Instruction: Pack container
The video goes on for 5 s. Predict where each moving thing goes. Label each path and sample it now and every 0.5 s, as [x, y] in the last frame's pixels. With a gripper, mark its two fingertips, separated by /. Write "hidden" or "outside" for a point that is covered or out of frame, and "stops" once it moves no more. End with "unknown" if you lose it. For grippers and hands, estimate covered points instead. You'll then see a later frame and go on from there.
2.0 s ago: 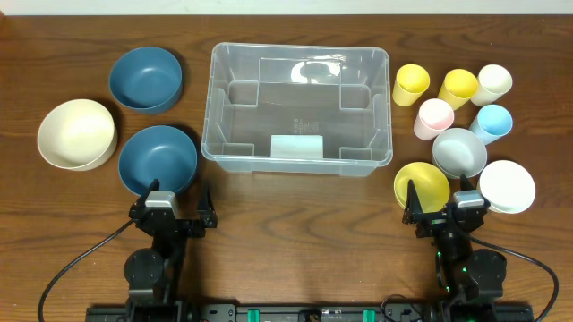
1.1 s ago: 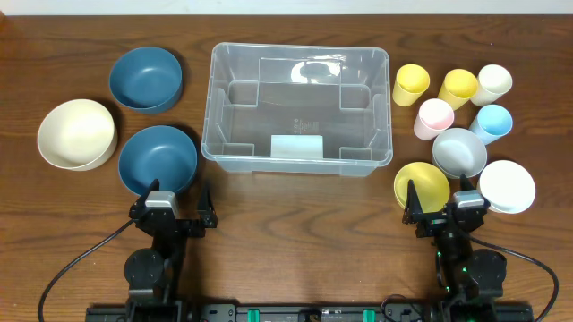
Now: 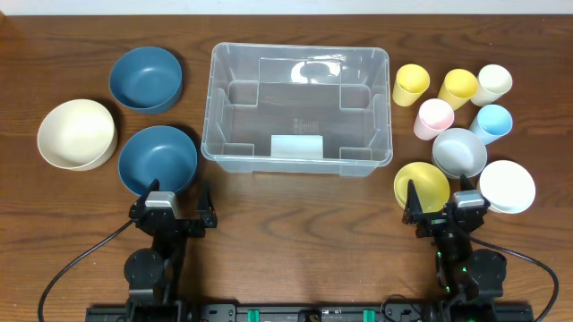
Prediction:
small yellow bowl: [422, 188] [422, 188] [422, 188] [422, 188] [422, 188] [422, 188] [422, 188] [415, 186] [413, 186] [422, 197] [415, 163]
robot's right gripper: [410, 182]/[458, 177] [412, 179]/[461, 174] [429, 176]/[483, 170] [412, 176]/[459, 183] [412, 196]/[458, 211] [426, 188]/[464, 217] [422, 183]/[455, 210] [428, 201]/[435, 207] [431, 206]/[431, 206] [441, 213]/[441, 213] [438, 160]/[438, 160]

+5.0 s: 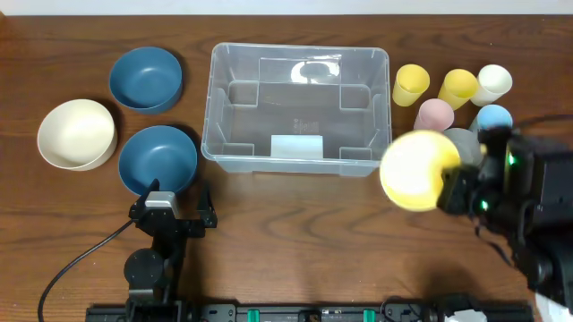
small yellow bowl: [421, 171] [350, 87] [326, 85] [333, 95] [341, 98] stops
robot's right gripper: [442, 168]/[442, 168] [364, 76]/[364, 76] [347, 82]/[347, 82] [359, 92]/[359, 92] [350, 90]/[368, 87] [322, 82]/[347, 75] [422, 100]/[455, 106] [462, 151]/[484, 165] [450, 178]/[468, 193] [446, 177]/[462, 191] [456, 159]/[475, 174]

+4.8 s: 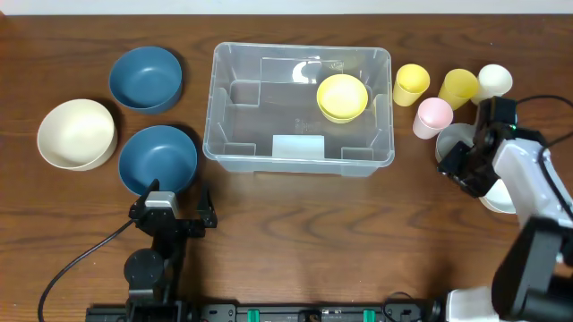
small grey bowl: [462, 148] [462, 148] [462, 148] [455, 158] [446, 169] [437, 181] [434, 140] [379, 88] [345, 82] [340, 87] [343, 97]
robot's right gripper: [445, 172]/[462, 186] [468, 169]/[483, 185] [466, 168]/[478, 183] [463, 169]/[474, 183] [461, 181]/[461, 181] [456, 197]/[456, 197] [460, 145]/[460, 145] [394, 81]/[394, 81] [368, 82]/[368, 82] [357, 83]/[367, 83] [351, 77]/[371, 76]

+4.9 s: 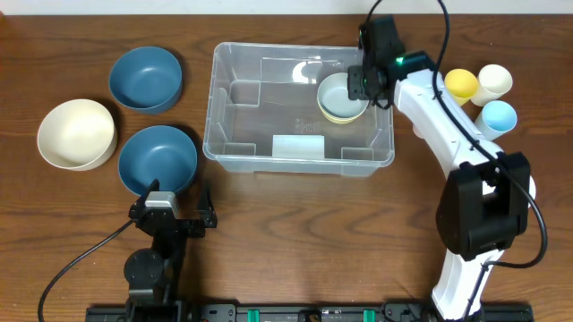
small white bowl: [507, 187] [507, 187] [507, 187] [507, 187] [507, 187] [506, 188] [494, 188] [464, 179] [421, 137] [379, 95] [352, 87]
robot's right gripper: [353, 84]/[372, 84] [395, 73]/[419, 77] [549, 126]/[571, 144] [541, 192]/[553, 209] [514, 199]/[524, 214] [505, 208]/[514, 223] [509, 214]/[509, 214] [480, 206]/[480, 206] [483, 144]/[483, 144] [408, 87]/[408, 87] [376, 89]/[376, 89]

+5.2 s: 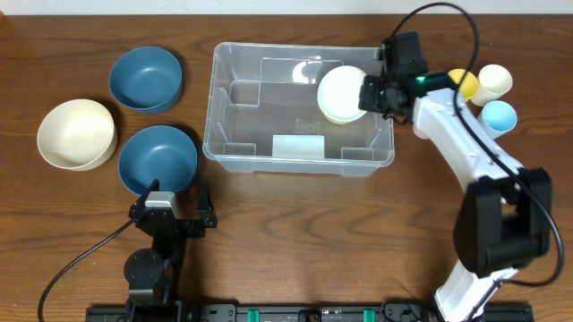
pink cup: [433, 119] [433, 119] [433, 119] [433, 119] [435, 118] [439, 117] [442, 116] [396, 93] [346, 123] [348, 100] [328, 127]
robot's right gripper: [368, 98]/[368, 98] [348, 95]/[368, 97] [384, 77]/[412, 81] [441, 107]/[466, 117] [442, 111]/[463, 122] [441, 132]/[446, 135] [456, 123]/[456, 123] [403, 95]/[403, 95] [357, 126]/[357, 126] [358, 101]/[358, 101] [339, 129]/[339, 129]

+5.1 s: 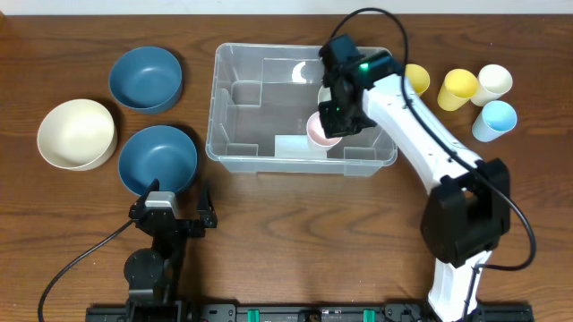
pink cup: [325, 131] [329, 131] [333, 138] stops
light blue cup: [494, 121] [494, 121] [494, 121] [494, 121] [494, 121] [494, 121] [494, 121] [481, 115] [443, 98] [405, 82] [380, 71]
robot's right gripper: [337, 131]/[337, 131] [344, 130]/[344, 130] [348, 137]/[348, 137] [338, 143]/[359, 140] [346, 105]/[372, 103] [480, 93]/[508, 106] [505, 116]/[531, 134] [497, 134]/[518, 149] [503, 147]/[503, 147] [482, 97]/[482, 97] [361, 88]/[361, 88]

